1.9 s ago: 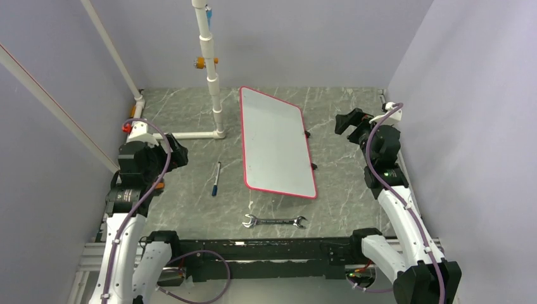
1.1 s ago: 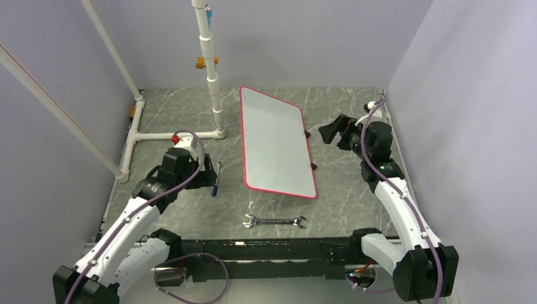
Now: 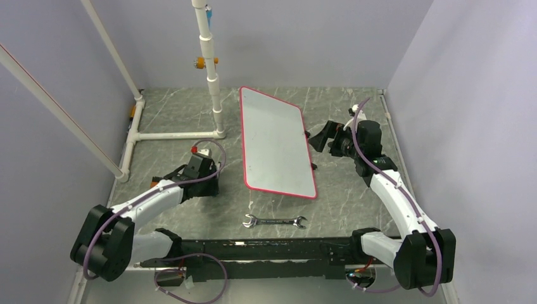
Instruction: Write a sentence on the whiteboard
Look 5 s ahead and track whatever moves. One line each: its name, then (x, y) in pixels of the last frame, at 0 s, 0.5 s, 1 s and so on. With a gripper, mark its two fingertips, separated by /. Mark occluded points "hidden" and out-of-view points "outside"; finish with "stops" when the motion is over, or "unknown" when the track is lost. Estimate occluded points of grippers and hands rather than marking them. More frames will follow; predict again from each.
white marker: (217, 176) (217, 176) (214, 157) (213, 142) (227, 137) (250, 148) (263, 162) stops
blue marker cap: hidden hidden hidden (207, 155) hidden (244, 161) (246, 164) stops
robot's left gripper: (208, 191)/(218, 189) (215, 187)/(215, 187) (216, 177)/(216, 177) (208, 155)/(208, 155) (216, 154)/(216, 154) (240, 160)/(240, 160) (246, 166)/(246, 166) stops
robot's right gripper: (310, 140)/(328, 143) (309, 142)/(327, 145) (304, 140)/(323, 141) (296, 135)/(312, 134) (275, 146)/(287, 139) (265, 149)/(273, 143) (258, 161)/(264, 154) (255, 165)/(259, 161) (254, 165)/(257, 161) stops

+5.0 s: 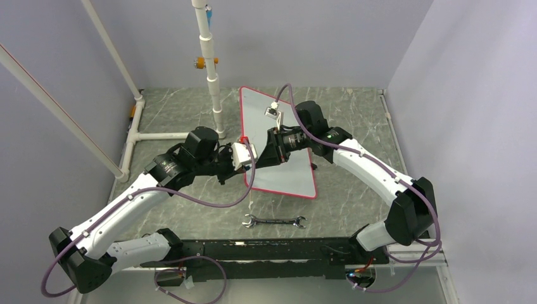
white marker: (265, 162) (266, 161) (266, 161) (267, 160) (270, 156) (270, 161) (269, 162) (271, 161) (282, 153) (294, 146) (305, 145)
blue marker cap: (248, 167) (248, 166) (248, 166) (249, 164) (252, 161) (251, 165) (251, 166) (249, 166) (240, 158) hidden hidden
robot's left gripper: (246, 170)/(246, 170) (246, 170)/(246, 170) (245, 170)/(245, 170) (238, 159)/(245, 175) (242, 160)/(247, 175) (250, 161)/(252, 171) (255, 170)/(255, 171) (253, 170)/(254, 171) (245, 162)/(246, 163) (213, 168)/(214, 168) (201, 190)/(202, 190)
robot's right gripper: (255, 166)/(257, 165) (255, 164)/(256, 163) (255, 164)/(255, 164) (261, 158)/(262, 157) (267, 157)/(267, 155) (264, 162)/(264, 161) (263, 163)/(263, 161) (265, 163)/(265, 162) (282, 154)/(282, 153) (292, 141)/(294, 140) (300, 142)/(302, 142)

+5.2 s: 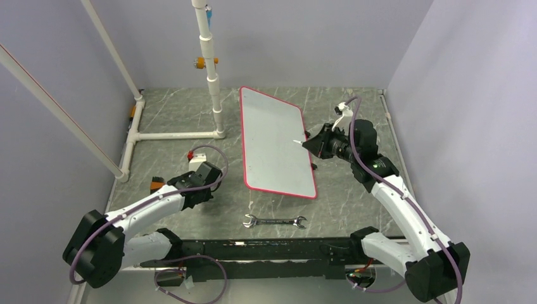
white marker: (309, 147) (313, 147) (319, 145) (325, 145) (326, 148) (326, 149) stops
red-framed whiteboard: (275, 144) (275, 144) (275, 144) (275, 144) (277, 143) (282, 141) (289, 144) (299, 153) (307, 161) stops
robot's left gripper: (202, 193)/(203, 193) (195, 189)/(211, 187) (186, 162)/(212, 160) (214, 131)/(237, 132) (234, 130)/(251, 132) (249, 128)/(256, 129) (270, 120)/(274, 122) (283, 124)/(284, 127) (292, 128)/(300, 136) (278, 103)/(295, 116) (237, 142)/(254, 147)
robot's right gripper: (304, 143)/(306, 143) (308, 145)/(310, 145) (316, 141)/(318, 141) (322, 142)/(324, 142) (324, 143)/(326, 143) (324, 144)/(326, 144) stops

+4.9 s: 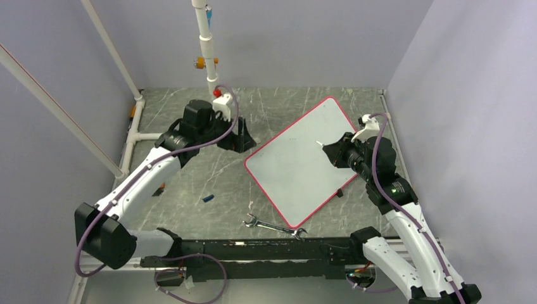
white marker: (330, 151) (328, 151) (326, 152) (326, 152) (326, 151) (324, 150) (321, 149) (317, 148) (294, 153) (271, 163) (259, 162)
red-framed whiteboard: (307, 161) (307, 161) (307, 161) (310, 162) (311, 159) (303, 153) (293, 150) (283, 146) (283, 143) stops
robot's left gripper: (239, 137)/(256, 143) (243, 155)/(253, 157) (251, 162)/(255, 162) (257, 163)/(260, 163) (264, 160)/(264, 160) (261, 145)/(261, 145) (240, 144)/(240, 144) (234, 146)/(234, 146) (238, 143)/(238, 143) stops
robot's right gripper: (326, 147)/(327, 147) (324, 147)/(326, 147) (323, 148)/(324, 148) (322, 147)/(324, 147) (322, 146)/(324, 147) (321, 146)/(323, 147) (319, 147)/(321, 147) (318, 147)/(320, 147) (285, 156)/(286, 155) (266, 160)/(267, 158) (255, 161)/(256, 160)

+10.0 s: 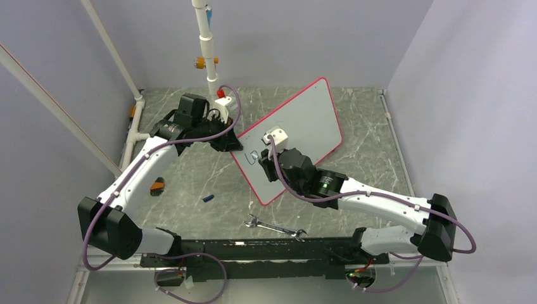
white marker: (265, 161) (269, 155) (268, 157) (271, 160) (272, 157) (272, 151) stops
robot's right gripper: (260, 159)/(262, 158) (266, 153)/(268, 152) (264, 153)/(266, 152) (268, 161)/(270, 160) (268, 153)/(270, 152) (269, 147)/(271, 147) stops

